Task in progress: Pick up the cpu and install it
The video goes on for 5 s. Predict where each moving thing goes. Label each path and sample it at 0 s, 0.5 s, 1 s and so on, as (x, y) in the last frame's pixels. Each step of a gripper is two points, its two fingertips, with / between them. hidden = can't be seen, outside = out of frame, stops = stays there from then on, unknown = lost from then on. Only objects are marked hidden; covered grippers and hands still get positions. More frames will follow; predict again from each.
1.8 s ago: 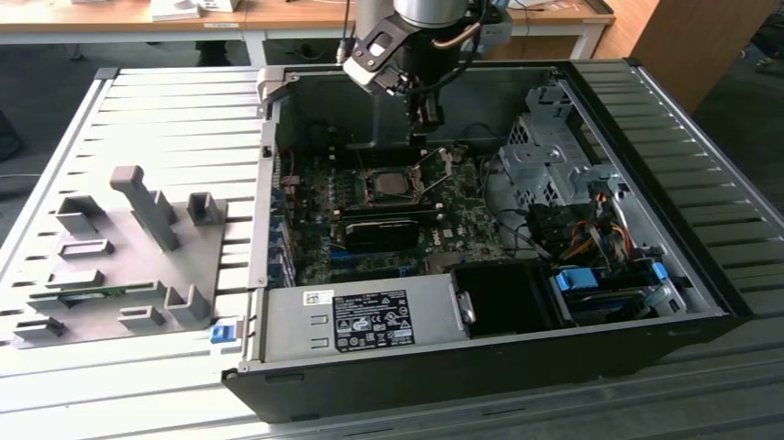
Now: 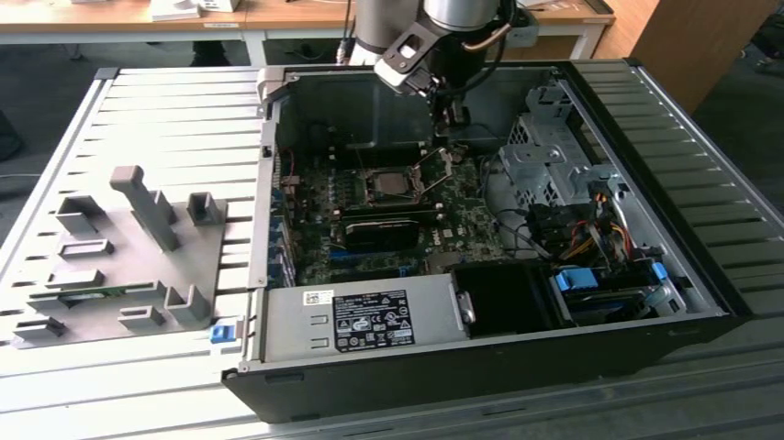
gripper: (441, 150)/(441, 150) (444, 151)/(444, 151) (444, 154)/(444, 153) (446, 155)/(445, 155) (450, 156)/(450, 156) (451, 158)/(451, 158) (455, 159)/(455, 159) (460, 160)/(459, 159) (462, 161)/(462, 160) stops

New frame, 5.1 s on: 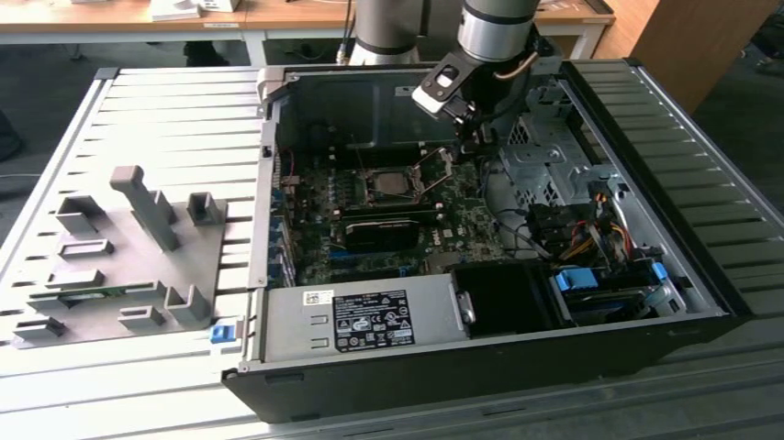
gripper: (467, 164)/(467, 164) (466, 168)/(466, 168) (460, 169)/(460, 168) (459, 167)/(459, 167) (458, 167)/(458, 166) (458, 167)/(458, 166) (455, 167)/(455, 167) stops

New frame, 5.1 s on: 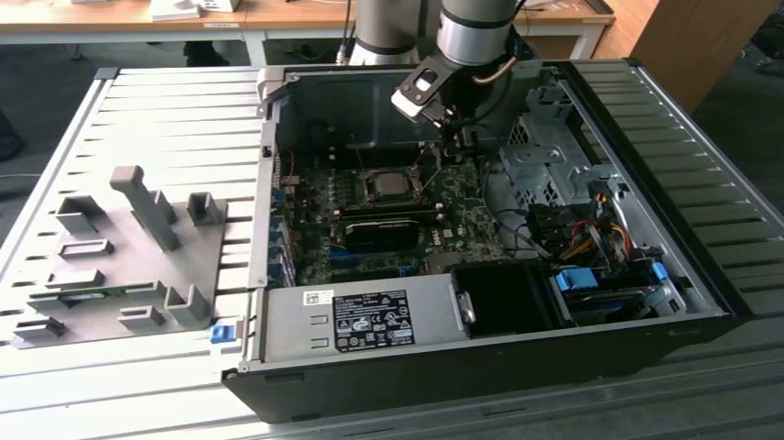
gripper: (450, 168)/(450, 168) (449, 168)/(449, 168) (448, 168)/(448, 168) (448, 168)/(448, 168) (446, 168)/(445, 168) (444, 168)/(444, 168) (442, 168)/(442, 168) (441, 168)/(441, 168) (439, 169)/(439, 168) stops

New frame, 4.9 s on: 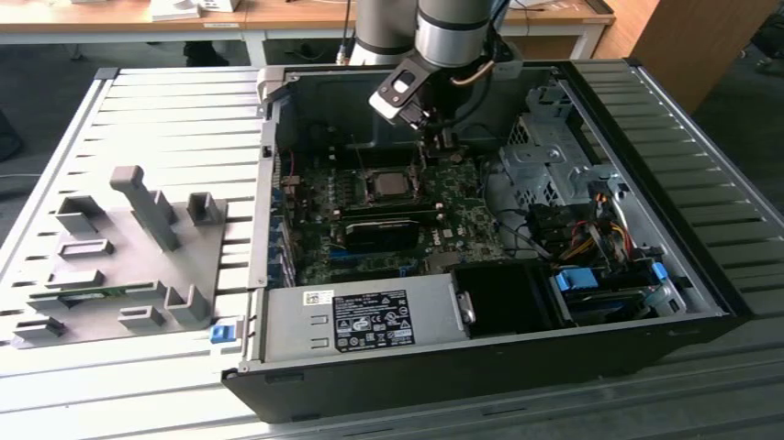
metal CPU socket load plate: (415, 166) (414, 166) (412, 166) (410, 167) (408, 167) (404, 168) (400, 170) stops
gripper: (434, 170)/(434, 169) (431, 170)/(431, 170) (427, 171)/(427, 171) (423, 172)/(423, 172) (417, 173)/(417, 173) (409, 174)/(409, 174) (401, 176)/(401, 176) (393, 179)/(393, 179) stops

